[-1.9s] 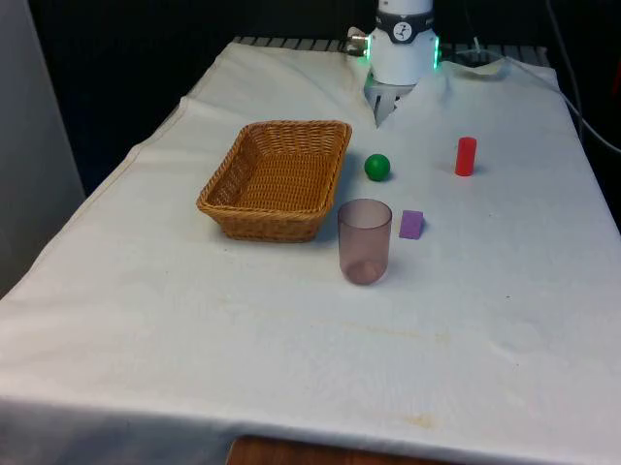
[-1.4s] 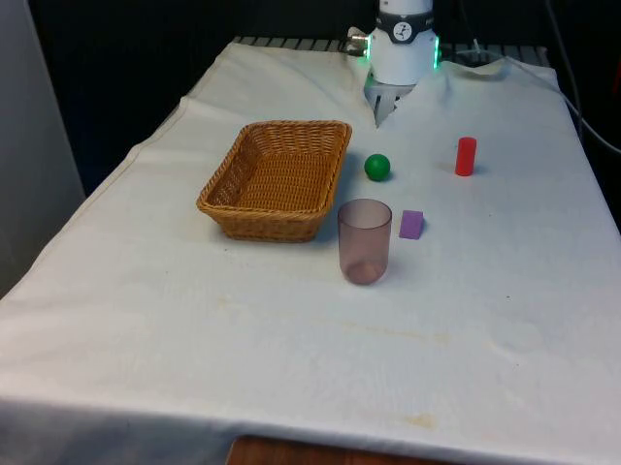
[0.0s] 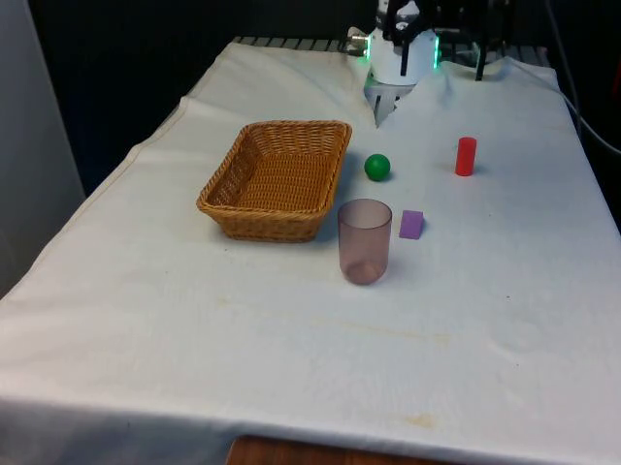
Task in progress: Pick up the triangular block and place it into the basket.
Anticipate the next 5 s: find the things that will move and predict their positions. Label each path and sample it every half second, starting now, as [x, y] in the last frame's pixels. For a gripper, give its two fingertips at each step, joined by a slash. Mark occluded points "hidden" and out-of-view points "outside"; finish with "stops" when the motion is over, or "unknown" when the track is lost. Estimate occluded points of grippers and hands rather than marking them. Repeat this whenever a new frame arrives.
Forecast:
purple triangular block: [411, 225] [411, 225] [411, 225] [411, 225] [411, 225] [411, 225] [411, 225] [411, 225] [410, 225] [410, 225] [411, 209]
black two-finger gripper: [403, 75]/[478, 79] [405, 108]/[476, 113] [401, 136]/[471, 141] [397, 160]/[465, 166] [390, 174]/[456, 181] [383, 184]/[449, 192] [382, 197]/[447, 205] [384, 207]/[441, 214] [390, 214]/[433, 220] [395, 222]/[425, 225] [399, 209]/[424, 212]

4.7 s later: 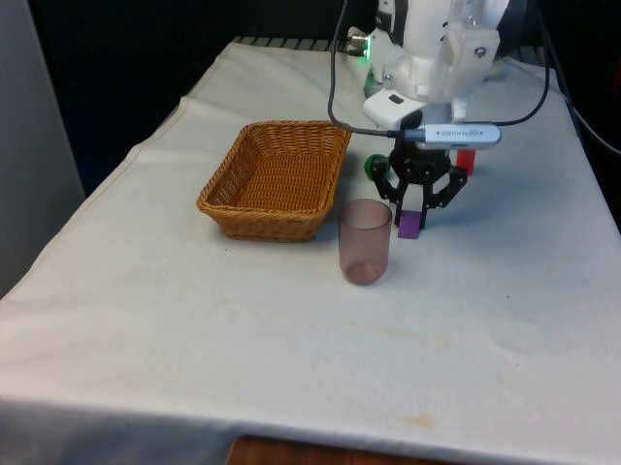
purple triangular block: [409, 225] [413, 199] [413, 172] [411, 143] [392, 127] [357, 122] [322, 127] [291, 148] [274, 165] [277, 175] [288, 182]
black two-finger gripper: [397, 225]/[422, 228] [400, 199]/[426, 202] [401, 172]/[427, 175] [397, 143]/[425, 146] [380, 128]/[407, 131] [346, 122]/[371, 126] [311, 127]/[335, 131] [281, 147]/[304, 151] [265, 164]/[287, 169] [256, 167]/[291, 174] [246, 161]/[303, 171]

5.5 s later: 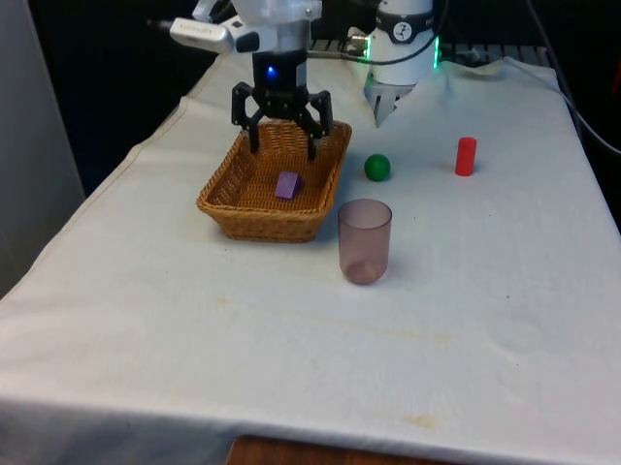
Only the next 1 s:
black two-finger gripper: [254, 152]/[311, 160] [258, 126]/[317, 133] [264, 106]/[327, 113]

